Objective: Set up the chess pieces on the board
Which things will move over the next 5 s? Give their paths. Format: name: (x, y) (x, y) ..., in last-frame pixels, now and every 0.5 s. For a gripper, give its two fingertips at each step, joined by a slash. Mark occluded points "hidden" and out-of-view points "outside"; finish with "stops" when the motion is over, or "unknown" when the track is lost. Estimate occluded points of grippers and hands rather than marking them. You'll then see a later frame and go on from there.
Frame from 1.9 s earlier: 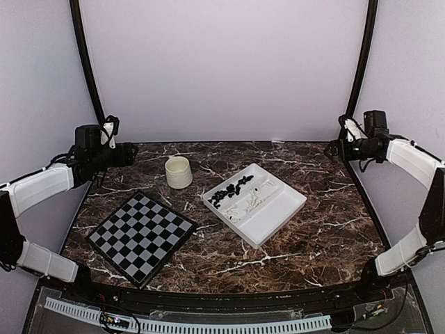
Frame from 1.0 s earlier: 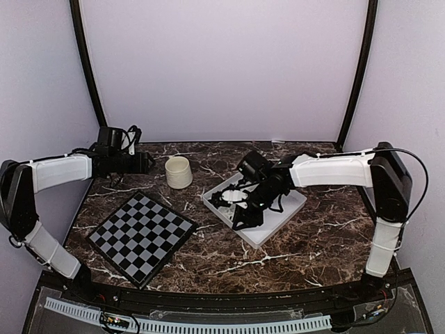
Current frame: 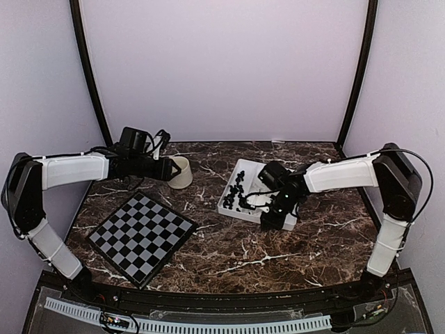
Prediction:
white compartment tray: (261, 194) (264, 191) (267, 190) (288, 192) (306, 193) stops
black and grey chessboard: (142, 237) (142, 237) (142, 237) (142, 237) (142, 237) (142, 237) (142, 237) (144, 238) (163, 244) (172, 248) (172, 248)
tall white chess piece: (257, 186) (259, 183) (262, 183) (281, 184) (299, 186) hidden hidden hidden hidden hidden hidden
white pawn: hidden (260, 199) (262, 199) (281, 202) (299, 203) hidden hidden hidden hidden hidden hidden
white pawn: (263, 191) (265, 187) (268, 186) (288, 188) (306, 189) hidden hidden hidden hidden hidden hidden
robot's left gripper: (169, 169)/(180, 171) (211, 175)/(212, 175) (226, 185)/(227, 186) (251, 192)/(252, 192) (265, 195)/(266, 195) (174, 162)/(196, 164) (112, 205)/(136, 196) (117, 208)/(135, 199) (152, 207)/(168, 202) (150, 205)/(171, 200) (116, 248)/(141, 235)
robot's right gripper: (263, 227)/(264, 225) (276, 226)/(277, 222) (283, 219)/(284, 214) (303, 203)/(305, 199) (308, 199)/(311, 193) (283, 207)/(285, 198) (264, 222)/(265, 211) (264, 222)/(264, 210) (264, 222)/(265, 210) (264, 224)/(265, 212) (264, 228)/(264, 212)

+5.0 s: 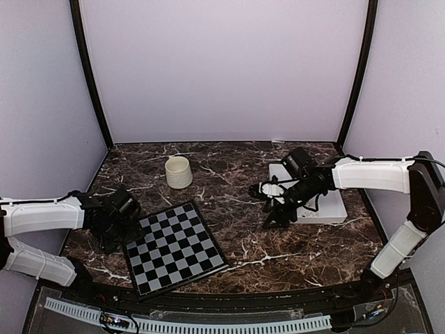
black and grey chessboard: (172, 248) (189, 245) (211, 240) (216, 239) stops
robot's left gripper: (116, 248)/(141, 235) (140, 241)/(161, 228) (170, 222)/(191, 211) (157, 156)/(184, 155) (200, 142)/(215, 148) (207, 154)/(220, 160) (208, 160)/(220, 166) (208, 162)/(221, 167) (209, 163)/(222, 169) stops
robot's right gripper: (264, 228)/(264, 212) (263, 229)/(264, 213) (263, 244)/(261, 226) (275, 206)/(278, 193) (296, 181)/(301, 176) (301, 185)/(305, 182) (296, 179)/(299, 176) (297, 181)/(302, 178) (298, 183)/(304, 179) (298, 186)/(303, 183) (301, 187)/(302, 186)

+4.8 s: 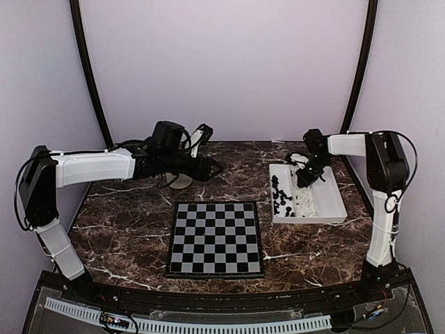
tall white chess piece: (300, 186) (287, 183) (274, 181) (262, 180) (258, 182) (246, 179) (235, 175) (222, 215) (221, 247) (220, 264) (220, 264)
robot's left gripper: (210, 165)/(223, 170) (211, 166)/(224, 171) (230, 166)/(242, 163) (244, 174)/(252, 167) (249, 181)/(254, 176) (253, 182)/(255, 180) (242, 178)/(244, 177) (217, 214)/(220, 216) (221, 249)/(222, 253) (220, 261)/(221, 265) (217, 259)/(220, 268)
robot's right gripper: (300, 186)/(301, 185) (307, 181)/(308, 180) (282, 181)/(283, 181) (269, 188)/(269, 187) (267, 191)/(267, 190) (266, 190)/(267, 190) (271, 202)/(271, 201) (281, 204)/(281, 203) stops

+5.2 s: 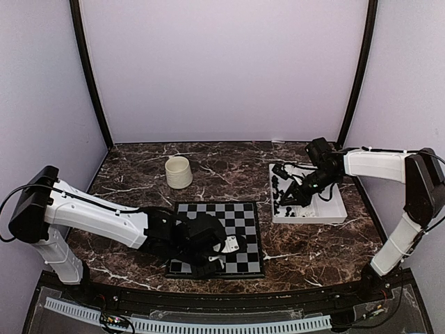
white pawn: hidden hidden (259, 186) (254, 189) hidden hidden (246, 186) (242, 167) (246, 170) (249, 171) hidden
robot's left gripper: (217, 258)/(220, 269) (215, 215)/(226, 234) (236, 194)/(244, 193) (246, 197)/(252, 193) (249, 195)/(252, 192) (249, 192)/(250, 191) (241, 190)/(243, 189) (237, 169)/(239, 169) (243, 173)/(245, 173) (246, 174)/(247, 174) (248, 175)/(249, 174)
robot's right gripper: (281, 203)/(282, 202) (278, 199)/(278, 198) (260, 188)/(260, 187) (255, 193)/(255, 192) (253, 194)/(253, 193) (253, 194)/(253, 192) (269, 171)/(270, 162) (261, 169)/(259, 172) (256, 166)/(254, 169) (254, 169)/(253, 172) (252, 171)/(252, 173)

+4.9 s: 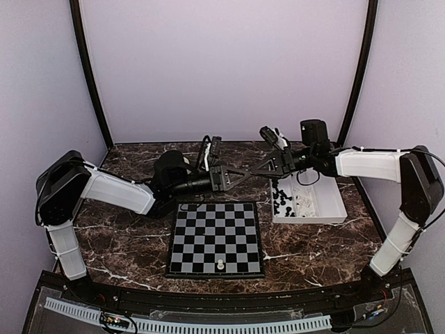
white pawn: hidden (247, 168) (248, 179) (242, 228) (250, 246) (253, 256) (253, 257) hidden hidden hidden hidden
robot's left gripper: (248, 175)/(249, 174) (247, 175)/(249, 173) (209, 149)/(220, 149) (158, 139)/(176, 138) (154, 142)/(172, 142) (154, 143)/(172, 143) (153, 143)/(172, 143) (154, 143)/(172, 142) (155, 144)/(173, 143) stops
robot's right gripper: (253, 171)/(252, 173) (251, 170)/(251, 170) (253, 173)/(253, 172) (244, 223)/(244, 222) (253, 251)/(252, 249) (254, 254)/(254, 252) (255, 256)/(255, 254) (254, 258)/(253, 255) (253, 260)/(251, 253) stops

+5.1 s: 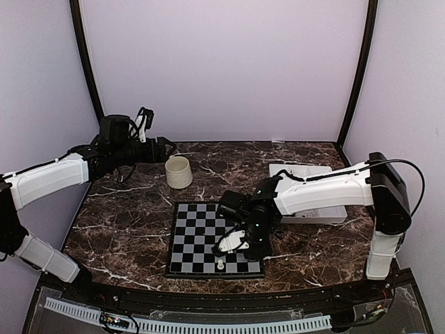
white pawn: hidden (307, 189) (307, 189) (307, 189) (307, 189) (307, 189) (291, 192) (262, 197) (250, 224) (239, 251) hidden
robot's left gripper: (158, 147)/(175, 146) (164, 148)/(179, 148) (177, 153)/(189, 154) stops
robot's right gripper: (251, 261)/(249, 252) (254, 207)/(254, 200) (300, 184)/(302, 182) (304, 186)/(307, 182) (308, 188)/(310, 184) (309, 188)/(309, 187) (307, 186)/(308, 185) (268, 189)/(268, 188) (242, 231)/(242, 230) (239, 250)/(239, 249) (240, 254)/(239, 254)

